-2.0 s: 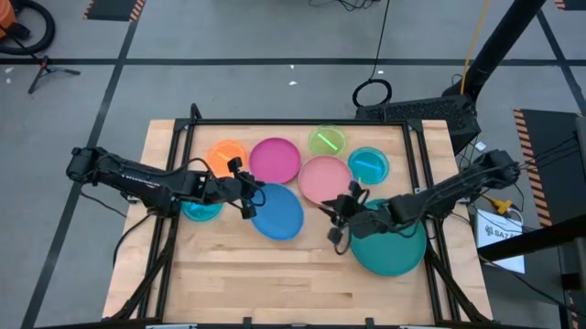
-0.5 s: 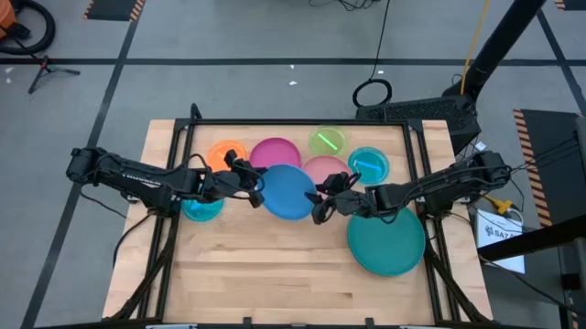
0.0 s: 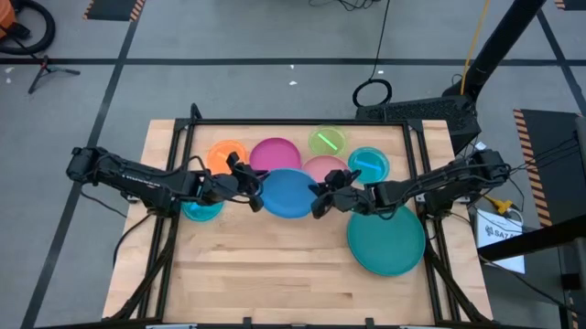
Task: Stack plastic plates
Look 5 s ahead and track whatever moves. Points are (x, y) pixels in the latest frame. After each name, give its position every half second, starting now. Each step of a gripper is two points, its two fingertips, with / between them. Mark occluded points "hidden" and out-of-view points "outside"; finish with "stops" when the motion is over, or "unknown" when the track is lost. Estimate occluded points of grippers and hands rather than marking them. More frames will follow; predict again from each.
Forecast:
blue plate: (288, 193) (288, 201) (324, 223) (360, 232) (381, 229) (384, 231) stops
robot's left gripper: (268, 171)/(269, 174) (268, 171)/(272, 179) (266, 176)/(270, 185) stops
robot's right gripper: (309, 188)/(309, 187) (308, 194)/(309, 193) (328, 209)/(329, 208) (381, 217)/(381, 216) (394, 209)/(396, 207) (389, 208)/(393, 205) (347, 205)/(350, 202) (328, 203)/(331, 199) (321, 205)/(322, 199) stops

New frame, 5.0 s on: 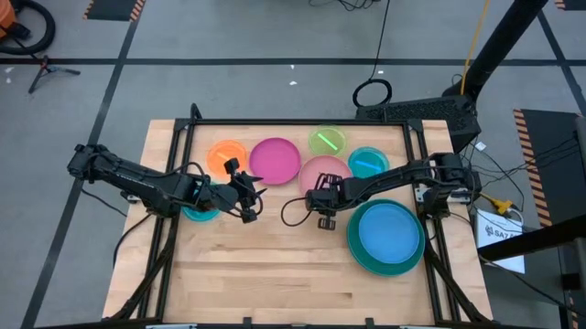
light pink plate: (325, 180) (324, 184) (332, 185) (360, 199) (383, 214) (388, 228) (389, 231) stops
robot's left gripper: (263, 179)/(266, 188) (263, 179)/(266, 188) (263, 179)/(266, 188) (263, 179)/(266, 188) (263, 179)/(266, 188) (263, 179)/(266, 188) (263, 179)/(266, 188) (263, 179)/(266, 188) (260, 175)/(263, 184) (249, 169)/(253, 178) (238, 175)/(242, 185)
robot's right gripper: (320, 205)/(321, 201) (318, 207)/(318, 207) (329, 210)/(329, 210) (355, 224)/(355, 224) (380, 240)/(380, 240) (385, 256)/(385, 255) (383, 252)/(383, 250) (352, 228)/(353, 227) (324, 202)/(325, 200) (300, 182)/(300, 181) (277, 174)/(277, 173)

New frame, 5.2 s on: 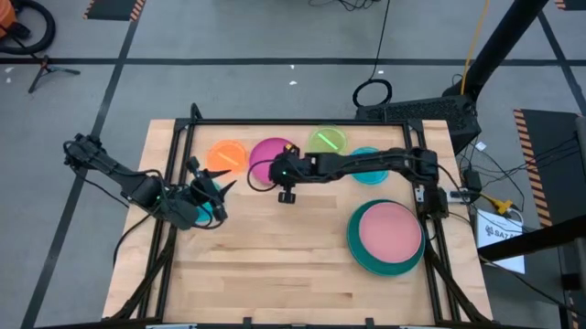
magenta plate: (275, 161) (275, 161) (275, 161) (279, 161) (284, 164) (316, 172) (361, 205) (375, 214) (381, 218) (387, 222) (390, 226)
robot's right gripper: (275, 176)/(275, 175) (275, 185)/(277, 176) (276, 187)/(278, 177) (276, 183)/(276, 182) (278, 188)/(278, 188) (306, 197)/(306, 196) (353, 228)/(354, 227) (367, 240)/(367, 239) (372, 239)/(372, 239) (382, 245)/(382, 244) (381, 248)/(382, 244)

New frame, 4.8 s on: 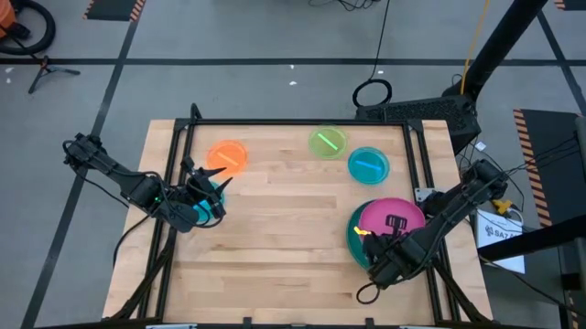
robot's left gripper: (227, 168)/(233, 177) (227, 168)/(233, 177) (230, 166)/(236, 174) (243, 182)/(250, 190) (252, 186)/(258, 192) (249, 170)/(255, 176) (242, 158)/(248, 163) (239, 164)/(245, 169) (238, 163)/(244, 168) (239, 164)/(242, 166) (247, 171)/(248, 172)
robot's right gripper: (382, 246)/(382, 245) (378, 248)/(380, 240) (348, 238)/(349, 230) (336, 224)/(338, 217) (328, 214)/(329, 209) (325, 195)/(326, 190) (347, 178)/(348, 175) stops

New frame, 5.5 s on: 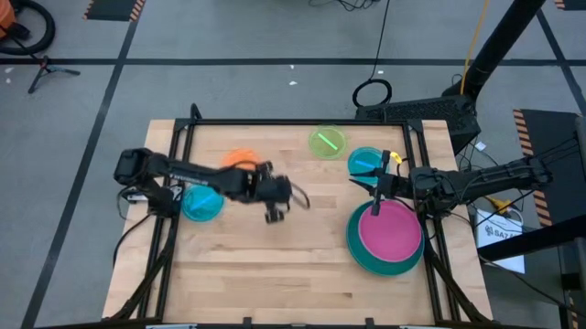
small translucent orange plate: (241, 167) (241, 167) (241, 167) (241, 167) (241, 167) (241, 167) (241, 167) (241, 170) (242, 173) (249, 179) (280, 184)
robot's left gripper: (281, 191)/(282, 192) (283, 221)/(283, 222) (265, 207)/(265, 208) (235, 175)/(235, 176) (226, 170)/(227, 172) stops
robot's right gripper: (350, 178)/(351, 174) (345, 173)/(345, 173) (312, 172)/(312, 171) (276, 153)/(276, 153) (260, 147)/(260, 147) (255, 161)/(259, 157) (257, 163)/(264, 158) (257, 167)/(263, 163) (258, 165)/(260, 164) (259, 161)/(259, 161) (283, 156)/(283, 156)

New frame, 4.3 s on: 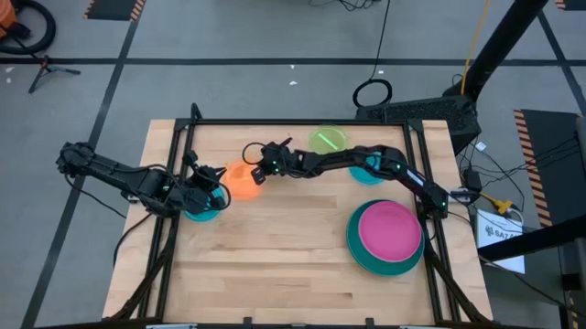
small translucent orange plate: (243, 180) (259, 177) (310, 193) (358, 212) (369, 220) (379, 227) (390, 235) stops
robot's right gripper: (257, 162)/(257, 162) (268, 156)/(268, 156) (315, 166)/(315, 166) (368, 189)/(368, 189) (390, 198)/(390, 198) (391, 201)/(392, 199) (369, 193)/(371, 190) (356, 183)/(359, 180) (349, 168)/(356, 164) (350, 172)/(357, 167) (347, 174)/(354, 168)

